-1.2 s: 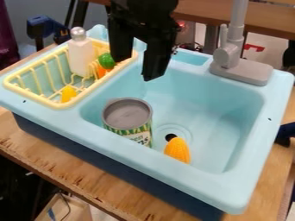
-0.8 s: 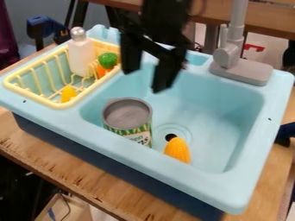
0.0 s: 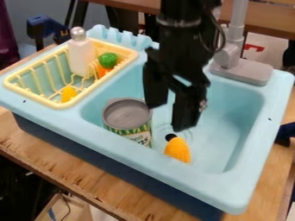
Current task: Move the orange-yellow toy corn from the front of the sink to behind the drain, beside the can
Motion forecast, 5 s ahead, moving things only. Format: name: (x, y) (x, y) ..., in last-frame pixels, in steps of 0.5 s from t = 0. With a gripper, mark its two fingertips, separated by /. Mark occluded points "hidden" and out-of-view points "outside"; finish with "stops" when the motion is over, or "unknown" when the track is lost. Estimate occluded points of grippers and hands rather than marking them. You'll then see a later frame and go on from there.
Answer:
orange-yellow toy corn: (177, 153) (177, 153) (177, 153) (178, 153) (180, 141) (181, 102) (163, 83) (158, 89) (162, 104) (161, 107) (161, 107)
black robot gripper: (157, 105)/(183, 127) (169, 122)/(196, 146) (171, 134)/(197, 157) (172, 143)/(196, 164) (174, 136)/(191, 149) (171, 96)/(189, 109) (154, 79)/(170, 90) (150, 86)/(165, 95) (153, 99)/(168, 109) (149, 102)/(169, 113) (147, 79)/(172, 90)

